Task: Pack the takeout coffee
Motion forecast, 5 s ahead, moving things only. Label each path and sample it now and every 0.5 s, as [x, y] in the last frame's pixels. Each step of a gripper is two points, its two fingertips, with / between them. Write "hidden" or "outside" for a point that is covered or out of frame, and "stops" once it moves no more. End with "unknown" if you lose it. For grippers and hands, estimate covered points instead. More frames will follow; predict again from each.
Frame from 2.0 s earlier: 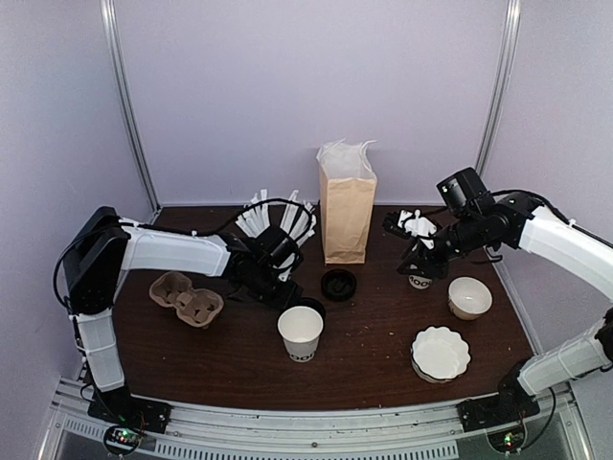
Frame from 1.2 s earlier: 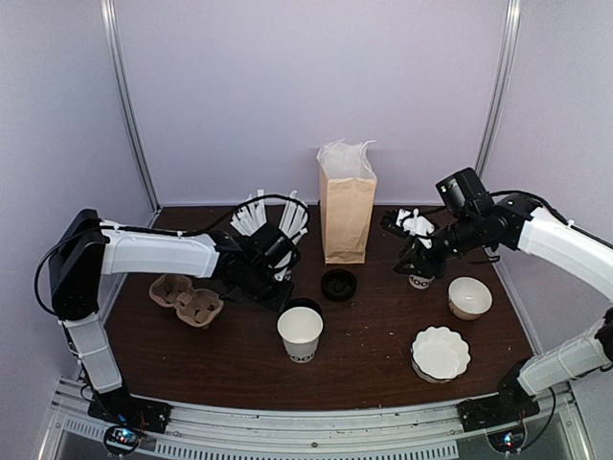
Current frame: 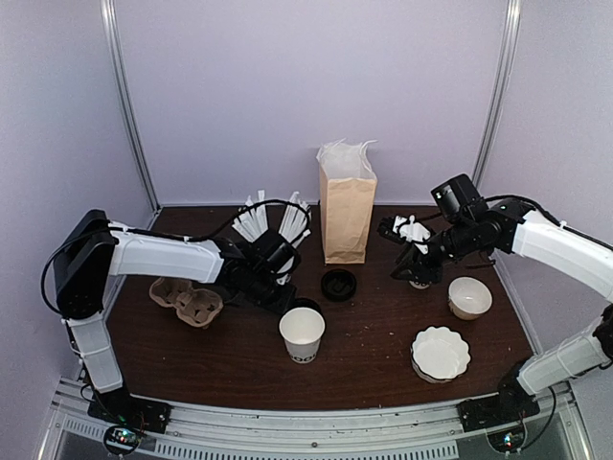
white paper coffee cup: [302, 334] [303, 337] [303, 338] [321, 338] [339, 337] [339, 337] [339, 337] [338, 338] [327, 345] [315, 351] [316, 350]
black plastic lid: [305, 311] [303, 312] hidden hidden [303, 312] [302, 313] [295, 313] [286, 298] [264, 279] [247, 310] [247, 310]
robot's left gripper: [281, 304]/[293, 308] [275, 275]/[295, 283] [237, 279]/[260, 288] [242, 297]/[261, 304] [266, 302]/[285, 306] [279, 310]/[291, 312] [279, 313]/[284, 314] [272, 293]/[276, 294] [243, 269]/[249, 270] [232, 272]/[245, 276] [242, 303]/[255, 313]
robot's right gripper: [393, 276]/[396, 264] [358, 309]/[354, 294] [319, 353]/[311, 337] [330, 346]/[330, 346] [349, 348]/[345, 338] [350, 345]/[345, 333] [350, 347]/[345, 334] [352, 353]/[345, 339] [330, 352]/[330, 352] [323, 362]/[317, 350] [356, 329]/[348, 310]

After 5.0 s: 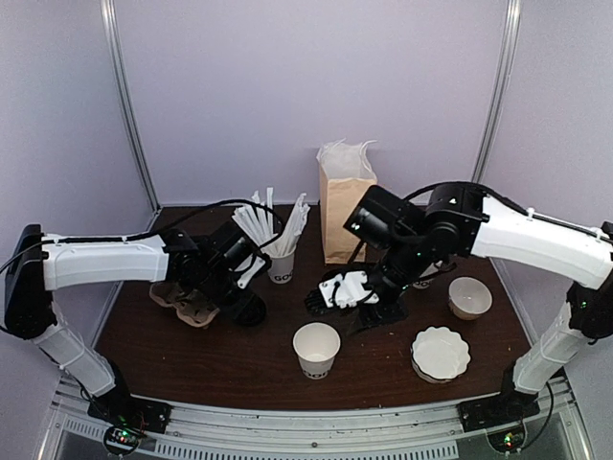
black plastic lid: [247, 310] [250, 311] [251, 312] [248, 306] [273, 244] [301, 177] [313, 167] [315, 170] [315, 170] [316, 174] [322, 193]
robot's left gripper: [240, 303]/[254, 313] [251, 311]/[263, 324] [253, 318]/[259, 324] [257, 314]/[259, 317] [271, 266]/[274, 268] [306, 180]/[307, 182] [317, 170]/[318, 171] [319, 172]/[320, 173] [320, 172]/[321, 174] [324, 177]/[325, 179] [318, 187]/[323, 193]
robot's right gripper: [351, 333]/[343, 315] [374, 316]/[370, 299] [371, 314]/[367, 297] [369, 317]/[365, 300] [371, 250]/[373, 228] [337, 186]/[340, 181] [327, 163]/[324, 173] [326, 157]/[319, 170] [324, 159]/[316, 172] [323, 166]/[316, 177] [325, 172]/[322, 180]

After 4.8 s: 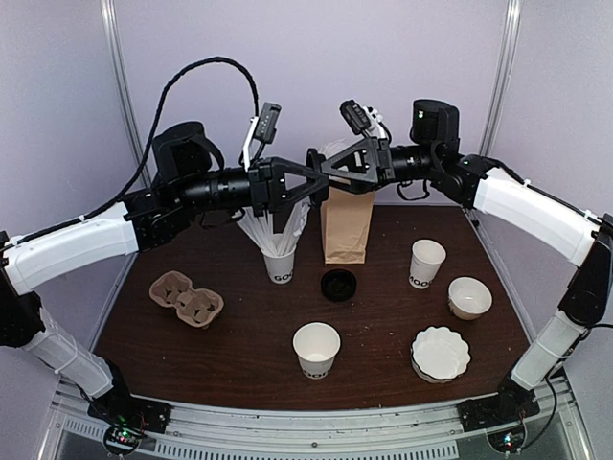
black plastic lid: [317, 176] [332, 226] [334, 279] [320, 327] [318, 332] [317, 337] stops
robot's left gripper: [324, 177]/[326, 180] [267, 214]/[278, 226] [224, 224]/[248, 235] [193, 218]/[218, 225] [190, 217]/[215, 223] [190, 217]/[215, 223] [191, 218]/[215, 223] [191, 218]/[216, 224] [192, 217]/[217, 223] [220, 240]/[240, 245] [254, 284]/[269, 294]
robot's right gripper: [322, 170]/[316, 179] [340, 201]/[343, 190] [348, 301]/[340, 268] [325, 337]/[312, 306] [326, 345]/[312, 316] [322, 349]/[308, 319] [324, 352]/[309, 322] [322, 354]/[306, 323] [323, 356]/[306, 321] [358, 321]/[343, 279] [375, 296]/[380, 269]

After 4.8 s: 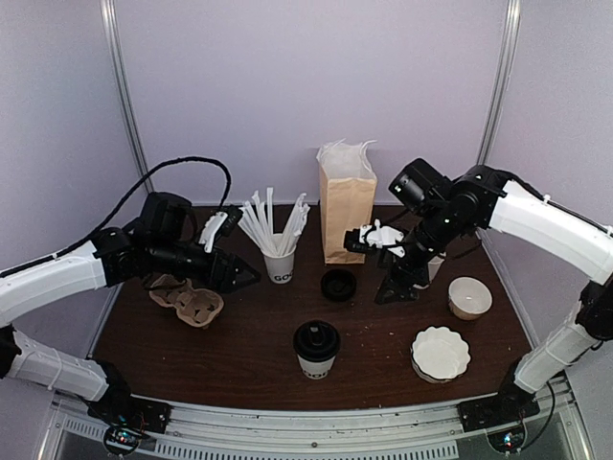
robot's left gripper: [244, 270]/[260, 278] [265, 303]/[282, 313] [278, 319]/[295, 329] [287, 321]/[304, 330] [292, 325]/[306, 333] [297, 326]/[306, 331] [305, 319]/[310, 320] [299, 326]/[305, 326] [291, 320]/[305, 324] [275, 322]/[292, 330] [281, 337]/[298, 347]
robot's right gripper: [378, 302]/[379, 269] [368, 312]/[374, 295] [351, 330]/[355, 321] [341, 335]/[342, 328] [338, 339]/[340, 333] [337, 340]/[339, 336] [335, 339]/[338, 337] [333, 341]/[336, 341] [336, 335]/[340, 331] [348, 325]/[349, 314] [333, 326]/[334, 315]

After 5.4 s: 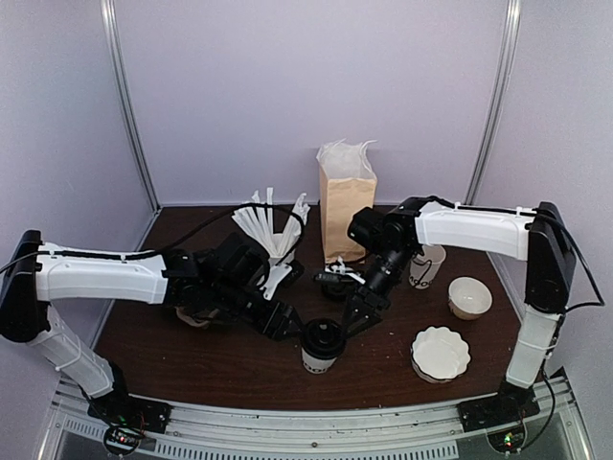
white paper coffee cup: [321, 348] [319, 347] [318, 347] [319, 348] [320, 345] [321, 339] [325, 336] stops
black plastic lid: [323, 337] [320, 336] [318, 336] [319, 337] [319, 335] [318, 328] [324, 323] [328, 322] [328, 322] [328, 322] hidden
robot's left gripper: [286, 322]/[304, 332] [279, 315]/[297, 325] [289, 334]/[306, 340] [294, 342]/[308, 347] [293, 346]/[306, 349] [291, 330]/[306, 337] [282, 319]/[299, 329] [292, 315]/[310, 327] [309, 296]/[328, 306] [313, 304]/[328, 311] [312, 304]/[328, 311]
robot's right gripper: [345, 338]/[344, 326] [348, 334]/[349, 321] [338, 333]/[341, 324] [335, 335]/[338, 330] [335, 335]/[339, 332] [336, 333]/[339, 327] [344, 320]/[346, 311] [352, 315]/[357, 305] [361, 336]/[359, 327] [344, 348]/[340, 339] [341, 345]/[338, 336]

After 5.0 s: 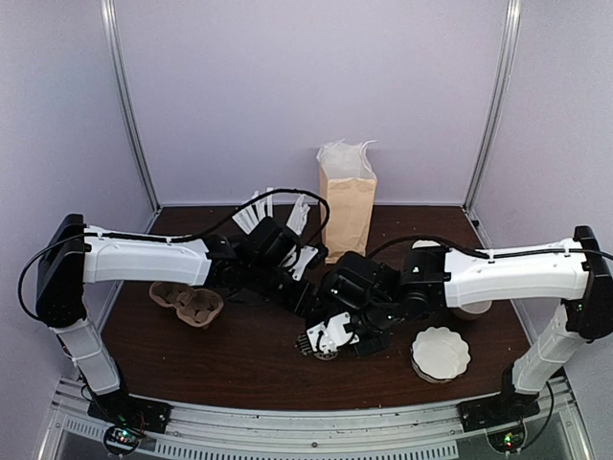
white paper coffee cup: [327, 335] [327, 336] [335, 355] [339, 356] [342, 356] [345, 356] [346, 353] [341, 348] [339, 339] [344, 330] [350, 321]
black plastic lid: hidden hidden hidden [336, 330] [341, 329] [347, 329] [358, 331] [358, 330] [358, 323] [364, 314] [370, 306]
robot's left gripper: [312, 304]/[328, 311] [313, 305]/[328, 311] [320, 273]/[337, 284] [287, 297]/[309, 313] [290, 334]/[324, 348] [318, 350]/[358, 357] [325, 354]/[357, 361] [325, 351]/[347, 367] [332, 325]/[347, 351] [337, 318]/[352, 344] [339, 316]/[354, 342]
robot's right gripper: [342, 345]/[338, 335] [338, 342]/[337, 338] [340, 340]/[334, 322] [358, 339]/[353, 317] [388, 289]/[396, 265] [391, 282]/[399, 259] [390, 282]/[399, 259] [385, 284]/[392, 264] [375, 289]/[376, 280] [371, 311]/[370, 298] [377, 302]/[376, 285]

